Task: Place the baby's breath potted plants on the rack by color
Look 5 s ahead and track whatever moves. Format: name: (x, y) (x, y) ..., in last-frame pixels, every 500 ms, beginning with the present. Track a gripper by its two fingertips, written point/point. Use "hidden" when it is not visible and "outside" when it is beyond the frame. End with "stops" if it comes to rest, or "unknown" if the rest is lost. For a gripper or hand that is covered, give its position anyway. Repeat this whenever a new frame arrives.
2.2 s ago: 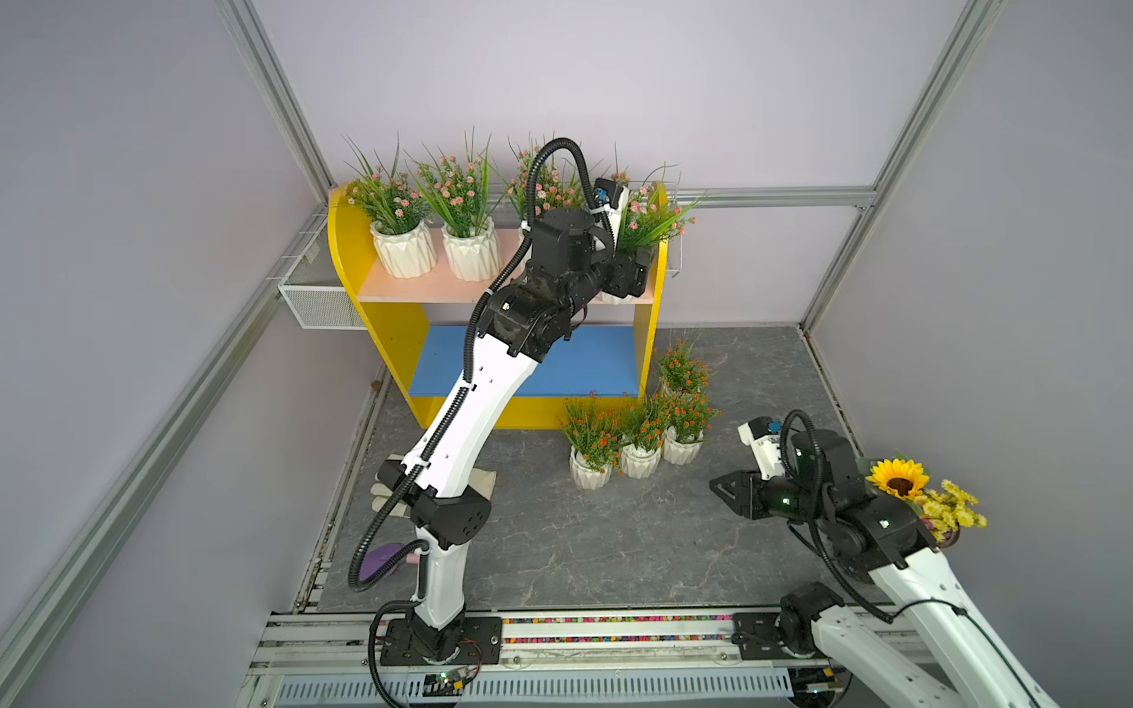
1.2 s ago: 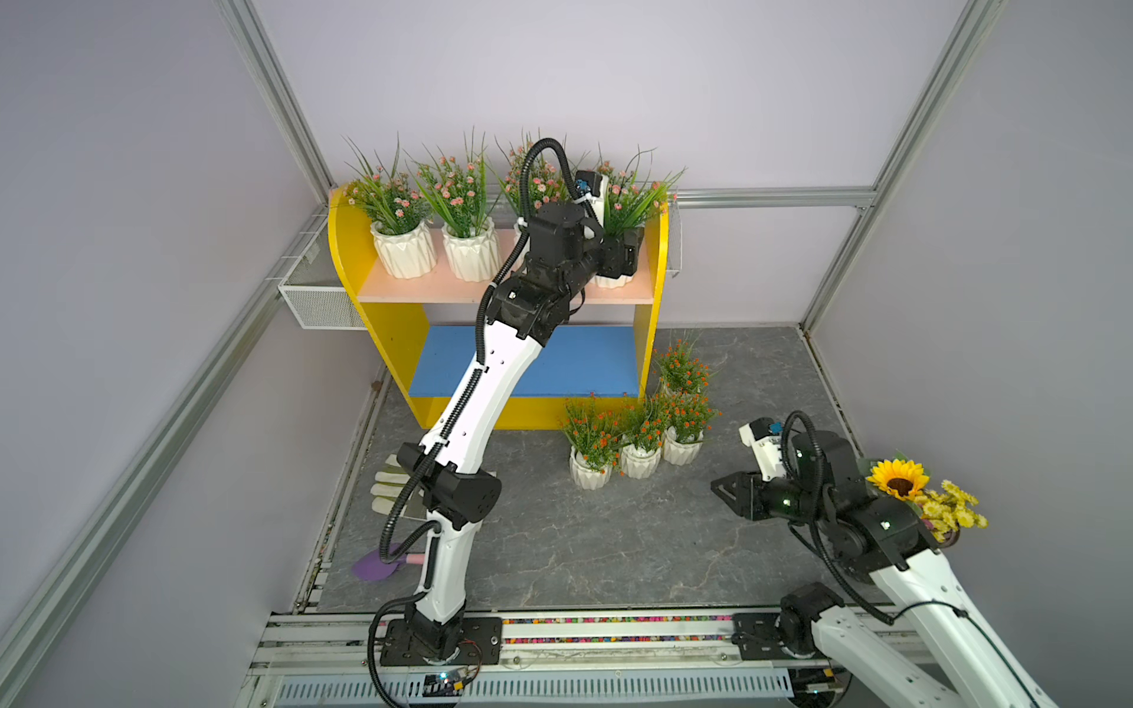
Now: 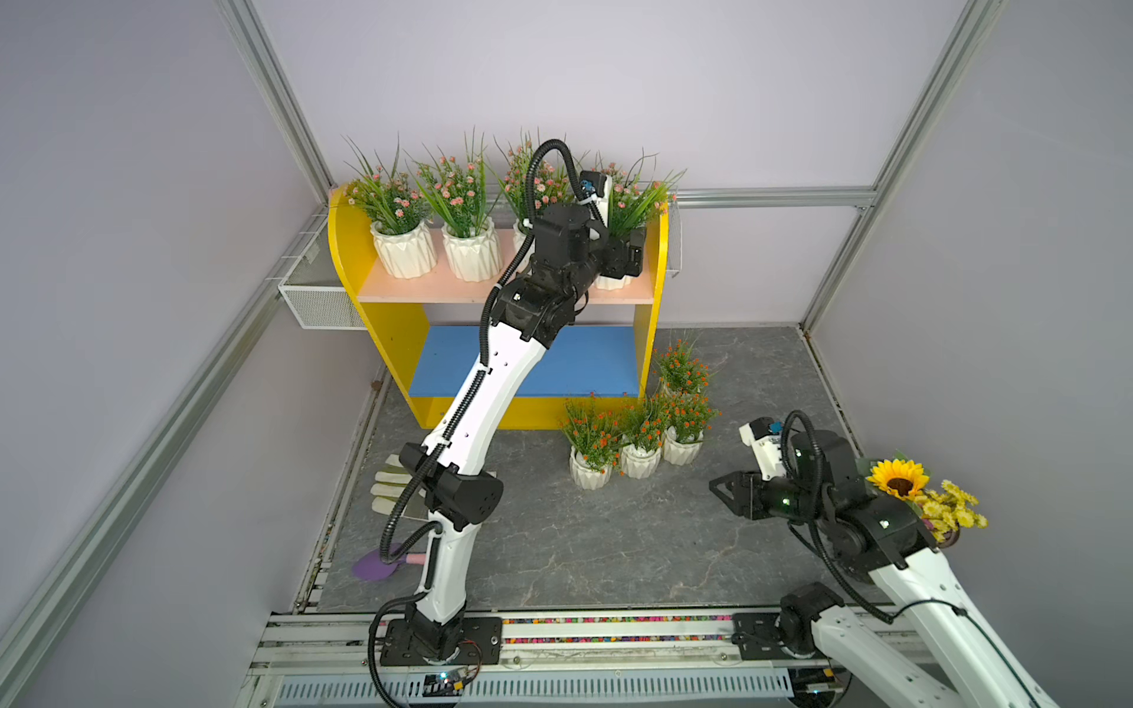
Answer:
robot's left gripper: (594, 224)/(648, 233) (599, 237)/(655, 249) (593, 244)/(648, 257) (583, 258)/(630, 270) (594, 265)/(629, 274) (601, 269)/(634, 277) (600, 260)/(634, 267) (583, 278)/(620, 287) (553, 341)/(589, 351) (540, 418)/(572, 428) (527, 442)/(563, 450)
robot's right gripper: (710, 485)/(727, 484) (710, 485)/(728, 484) (710, 485)/(728, 484) (709, 485)/(728, 484) (709, 485)/(728, 483) (710, 485)/(729, 483) (710, 485)/(729, 483) (709, 485)/(728, 483) (692, 487)/(710, 486) (652, 495)/(669, 491) (621, 478)/(636, 473)

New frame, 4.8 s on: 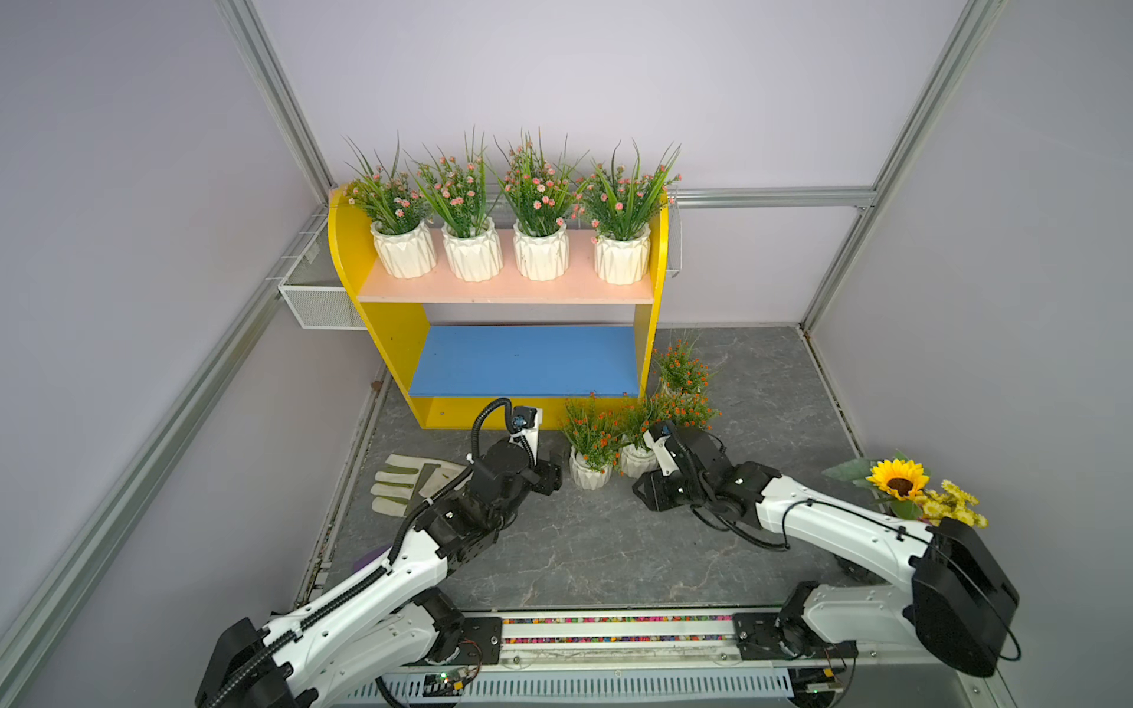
orange-flowered plant in white pot: (591, 446) (591, 446) (591, 446) (587, 445) (584, 454) (584, 466) (590, 470) (590, 456) (587, 455) (582, 459) (583, 464)
robot's left gripper: (532, 437)/(565, 445) (522, 442)/(559, 450) (520, 444)/(557, 452) (514, 451)/(553, 459) (508, 460)/(553, 470) (516, 469)/(559, 481) (528, 474)/(569, 488) (534, 477)/(573, 493) (555, 475)/(594, 498) (565, 460)/(605, 485) (571, 458)/(610, 482)
robot's right gripper: (633, 489)/(650, 484) (611, 463)/(625, 459) (605, 455)/(616, 452) (600, 453)/(611, 450) (598, 457)/(603, 455) (601, 465)/(605, 463) (609, 467)/(612, 466) (607, 451)/(610, 450) (603, 451)/(606, 450) (597, 459)/(600, 458) (596, 461)/(599, 460)

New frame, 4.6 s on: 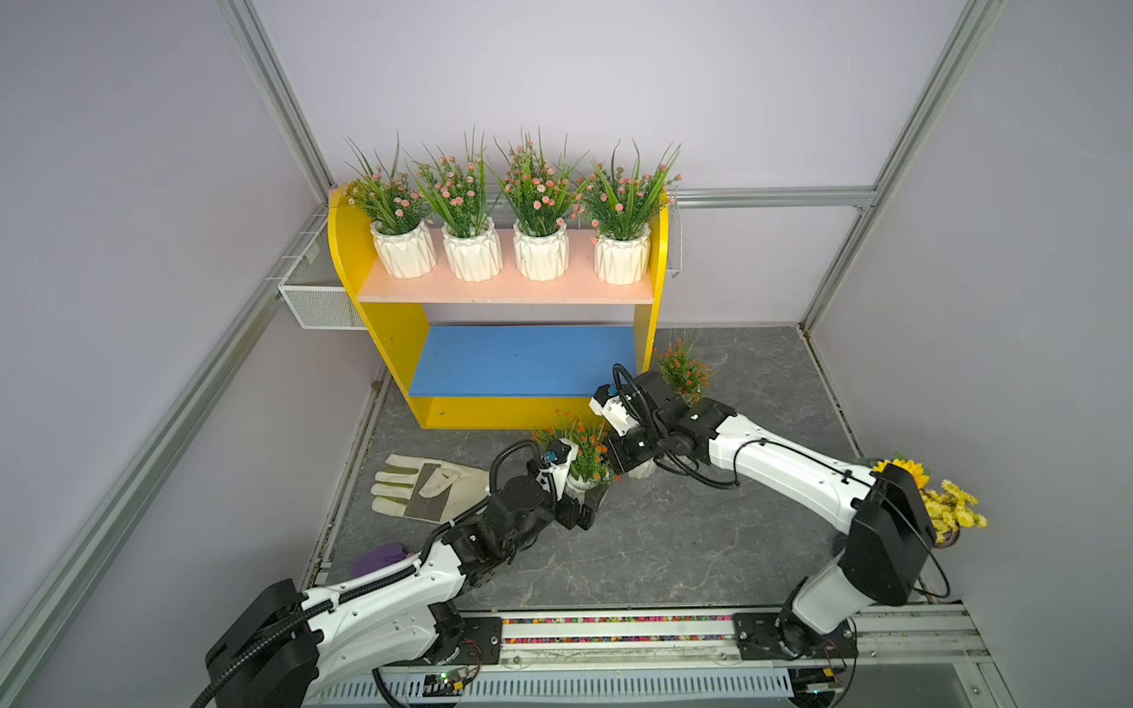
orange-flowered plant in white pot: (581, 460) (584, 465) (587, 468) (579, 469) (567, 442) (542, 406) (508, 375) (480, 352) (458, 340) (451, 338) (445, 338)
robot's left gripper: (566, 459)/(606, 484) (572, 459)/(609, 482) (576, 462)/(611, 485) (567, 465)/(601, 483) (556, 439)/(595, 451) (529, 403)/(569, 408) (491, 372)/(532, 371) (465, 355)/(505, 350) (440, 337)/(477, 329) (434, 338)/(471, 329) (430, 342)/(467, 332)
robot's right gripper: (596, 460)/(599, 459) (597, 463)/(599, 462) (596, 467)/(601, 465) (606, 454)/(613, 451) (638, 444)/(646, 441) (652, 451)/(660, 448) (656, 458)/(665, 456) (661, 461)/(669, 458) (665, 469)/(673, 467) stops

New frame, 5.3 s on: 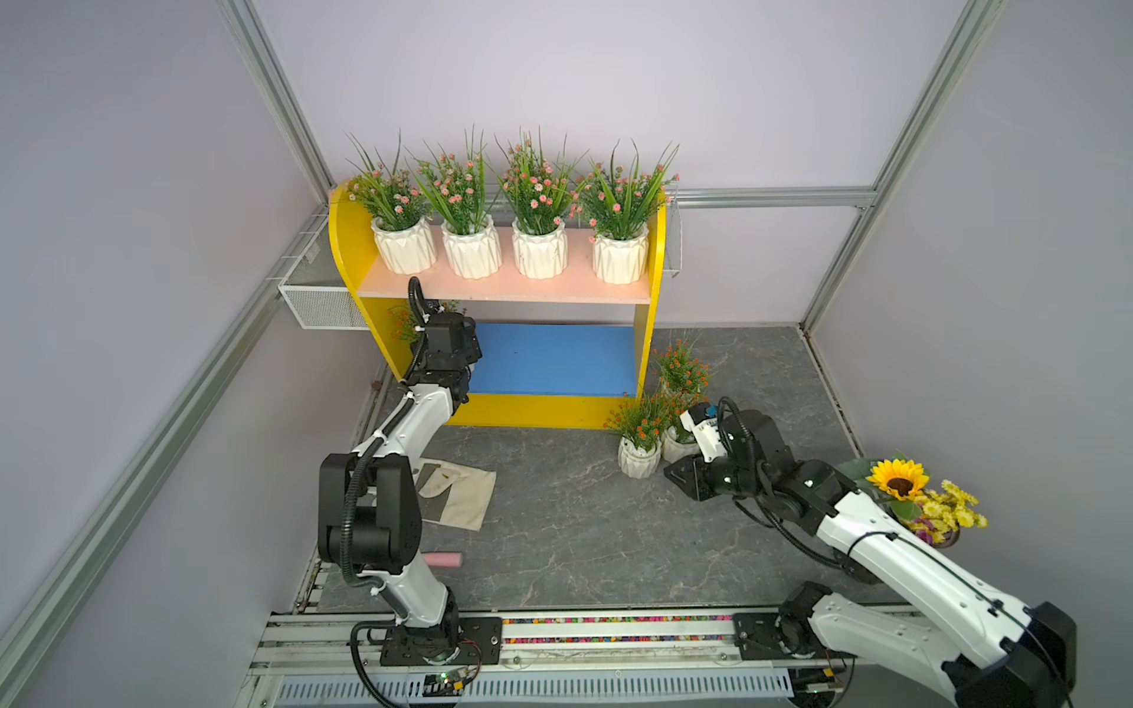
robot's left gripper: (426, 345)/(463, 334) (420, 347)/(459, 335) (413, 347)/(458, 334) (415, 364)/(461, 349) (441, 396)/(485, 382) (499, 424)/(541, 422) (542, 449)/(579, 464) (562, 462)/(593, 489) stops
robot's right gripper: (665, 472)/(674, 469) (665, 473)/(674, 471) (666, 474)/(676, 472) (665, 475)/(678, 472) (658, 473)/(675, 470) (657, 469)/(671, 467) (654, 456)/(666, 454) (647, 446)/(658, 444) stops

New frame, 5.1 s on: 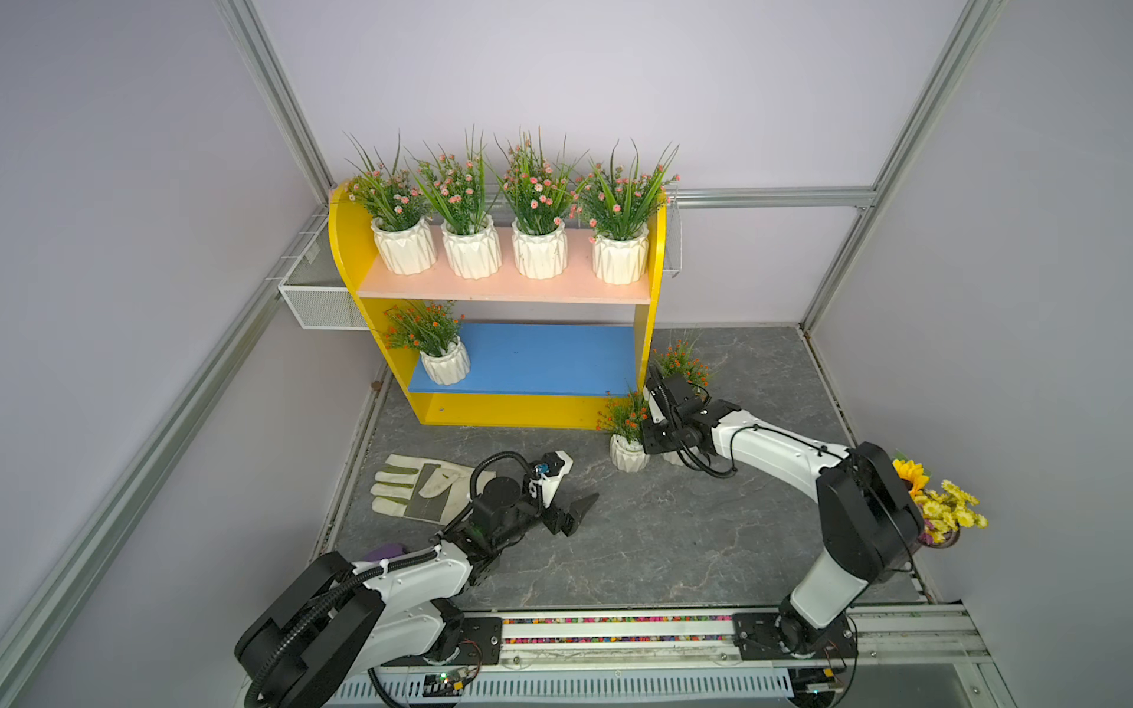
orange-flowered plant in white pot: (627, 432) (624, 441) (619, 449) (608, 453) (607, 454) (606, 456) (601, 458) (597, 457) (583, 431) (557, 400) (529, 370)
robot's left gripper: (567, 466)/(597, 497) (569, 461)/(598, 493) (578, 455)/(607, 489) (585, 452)/(613, 486) (591, 451)/(619, 486) (593, 449)/(622, 486) (595, 450)/(621, 482) (589, 453)/(617, 483) (576, 438)/(610, 460) (543, 403)/(581, 415) (513, 377)/(553, 382)
robot's right gripper: (643, 439)/(652, 438) (643, 441)/(647, 440) (633, 449)/(636, 448) (619, 457)/(622, 455) (619, 457)/(622, 456) (615, 460)/(618, 459) (611, 461)/(614, 460) (610, 452)/(616, 449) (647, 448)/(655, 446) (663, 460)/(671, 458) (664, 463)/(672, 461)

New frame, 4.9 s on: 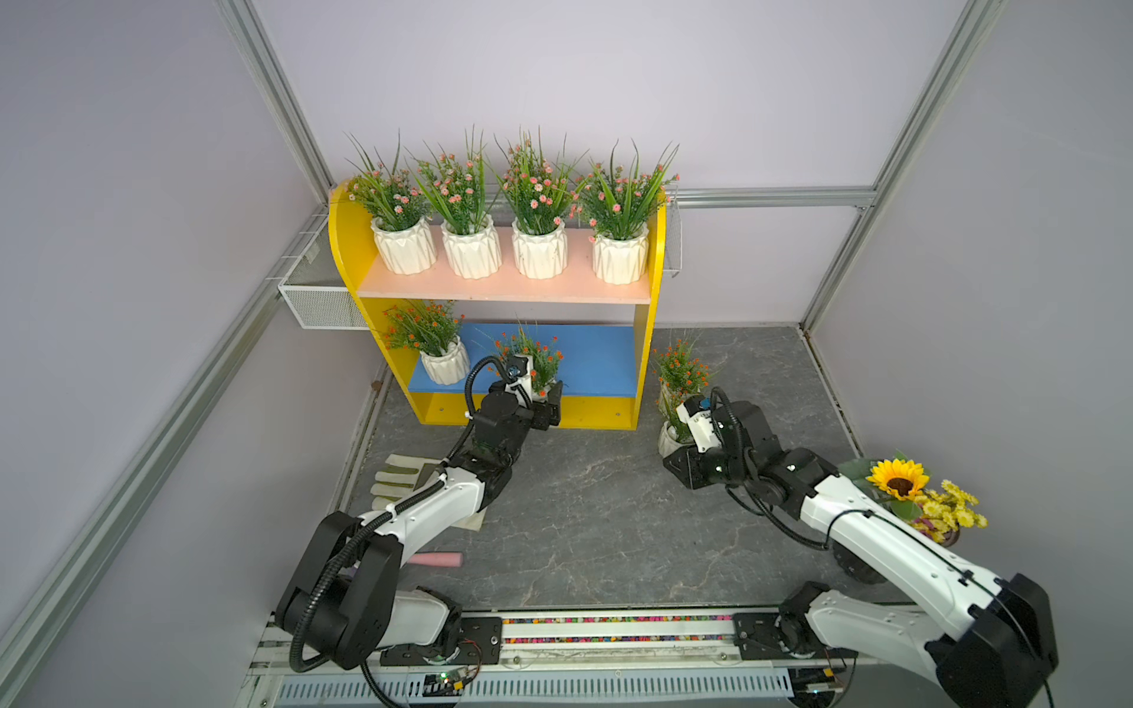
orange-flowered plant in white pot: (533, 373) (517, 362) (506, 350) (506, 341) (502, 338) stops
robot's left gripper: (519, 378)/(558, 384) (500, 360)/(540, 363) (497, 352)/(535, 354) (495, 331)/(533, 333) (490, 331)/(527, 332) (483, 332)/(520, 332) (483, 331)/(520, 330) (478, 333)/(522, 331) (472, 330)/(519, 327) (480, 371)/(524, 369) (513, 393)/(556, 398)
robot's right gripper: (664, 462)/(672, 460) (665, 462)/(673, 460) (666, 463)/(674, 462) (667, 464)/(675, 463) (669, 465)/(677, 463) (669, 465)/(677, 463) (670, 466)/(678, 464) (670, 465)/(679, 464) (672, 464)/(683, 462) (693, 452)/(705, 452) (725, 454)/(737, 456)

